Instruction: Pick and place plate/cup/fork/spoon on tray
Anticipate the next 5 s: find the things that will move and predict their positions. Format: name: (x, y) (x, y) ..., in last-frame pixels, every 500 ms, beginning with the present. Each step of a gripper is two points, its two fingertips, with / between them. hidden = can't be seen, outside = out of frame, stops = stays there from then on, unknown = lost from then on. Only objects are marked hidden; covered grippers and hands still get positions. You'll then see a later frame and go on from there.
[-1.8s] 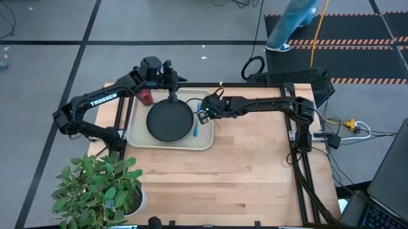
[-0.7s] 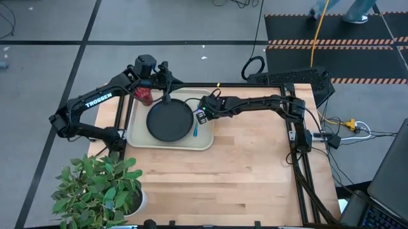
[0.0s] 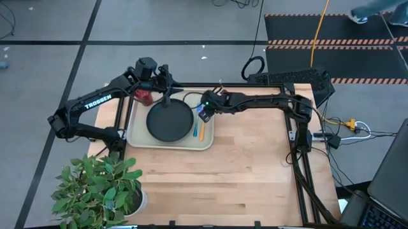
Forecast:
robot's right gripper: (206, 107)/(210, 103) (198, 109)/(200, 104) (201, 103)/(202, 98) (204, 111)/(205, 106) (202, 111)/(203, 106) (203, 114)/(204, 109) (204, 110)/(205, 105) (202, 115)/(203, 110) (205, 117)/(206, 112) (209, 124)/(209, 119) (204, 118)/(204, 113)

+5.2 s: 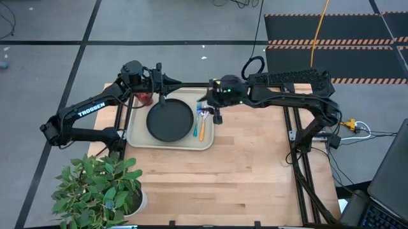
robot's right gripper: (199, 108)/(198, 102) (205, 89)/(207, 83) (203, 104)/(204, 98) (205, 107)/(205, 102) (206, 105)/(207, 100) (205, 107)/(206, 101) (208, 108)/(209, 103) (206, 107)/(206, 101) stops

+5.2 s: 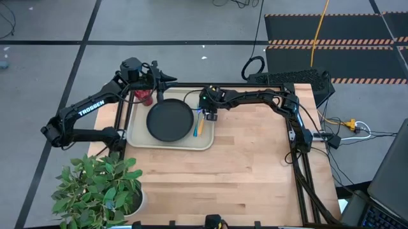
robot's left gripper: (177, 80)/(177, 83) (177, 80)/(177, 83) (177, 80)/(177, 83) (177, 80)/(178, 83) (183, 86)/(183, 89) (188, 93)/(188, 96) (188, 95)/(189, 98) (191, 96)/(191, 100) (188, 80)/(189, 84) stops
robot's right gripper: (207, 106)/(208, 100) (207, 103)/(207, 97) (206, 104)/(206, 99) (207, 103)/(208, 97) (212, 130)/(212, 125) (219, 147)/(219, 141) (202, 144)/(202, 138) (202, 144)/(202, 138) (204, 144)/(204, 138) (202, 148)/(202, 141) (205, 148)/(205, 142)

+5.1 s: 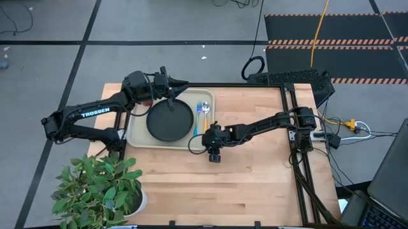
spoon with orange handle: (206, 119) (207, 120) (214, 122) (224, 125) (230, 128) (240, 131) (243, 132) (244, 133) (244, 134) (238, 135) (239, 138)
beige tray: (171, 119) (172, 120) (180, 121) (189, 123) (195, 127) (205, 128) (209, 129) (209, 130) (209, 130) (203, 137) (204, 139)
black plate: (170, 120) (171, 121) (178, 122) (188, 124) (194, 128) (204, 129) (208, 130) (208, 130) (208, 131) (202, 138) (203, 141)
red cup: (144, 95) (145, 96) (153, 97) (163, 98) (168, 102) (179, 102) (183, 102) (184, 102) (184, 102) (172, 113) (173, 115)
fork with blue handle: (197, 120) (198, 120) (206, 122) (215, 125) (221, 127) (231, 130) (235, 131) (236, 132) (236, 133) (229, 136) (231, 139)
robot's right gripper: (205, 148)/(205, 142) (209, 150)/(209, 144) (217, 151)/(217, 145) (226, 157)/(226, 151) (232, 158)/(232, 153) (241, 161)/(240, 156) (243, 164)/(243, 160) (243, 165)/(242, 163) (243, 165)/(243, 164) (242, 167)/(241, 166) (243, 169)/(242, 168)

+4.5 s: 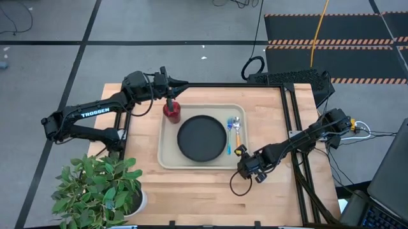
spoon with orange handle: (238, 135) (239, 138) (241, 142) (243, 144) (243, 145) stops
beige tray: (203, 137) (204, 139) (206, 142) (207, 144) stops
black plate: (202, 138) (203, 141) (205, 144) (207, 146) stops
red cup: (172, 113) (173, 115) (175, 118) (177, 120) stops
fork with blue handle: (229, 136) (231, 139) (233, 142) (235, 144) stops
robot's left gripper: (188, 82)/(189, 86) (189, 82)/(189, 86) (189, 84)/(190, 87) (189, 84)/(190, 87) (191, 93)/(192, 97) (193, 102)/(193, 105) stops
robot's right gripper: (242, 167)/(241, 166) (243, 169)/(242, 168) (246, 175)/(245, 174) (247, 177)/(246, 176) (247, 178)/(247, 177) (248, 179)/(247, 178) (247, 180)/(246, 178) (247, 183)/(244, 178) (248, 164)/(248, 158) (249, 160)/(250, 155) (250, 160)/(250, 155)

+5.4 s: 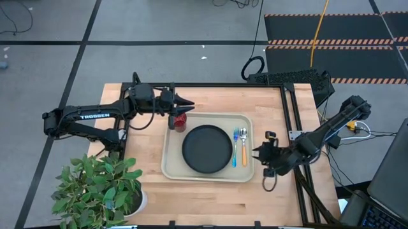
robot's left gripper: (195, 103)/(195, 107) (189, 105)/(189, 108) (167, 114)/(167, 117) (168, 124)/(168, 126) (165, 123)/(166, 126) (163, 127)/(163, 130) (160, 128)/(161, 131) stops
robot's right gripper: (252, 155)/(253, 150) (255, 150)/(255, 145) (250, 142)/(250, 137) (247, 139)/(247, 134) (247, 140)/(246, 135) (250, 138)/(250, 134) (258, 139)/(257, 134) (255, 137)/(255, 134) stops

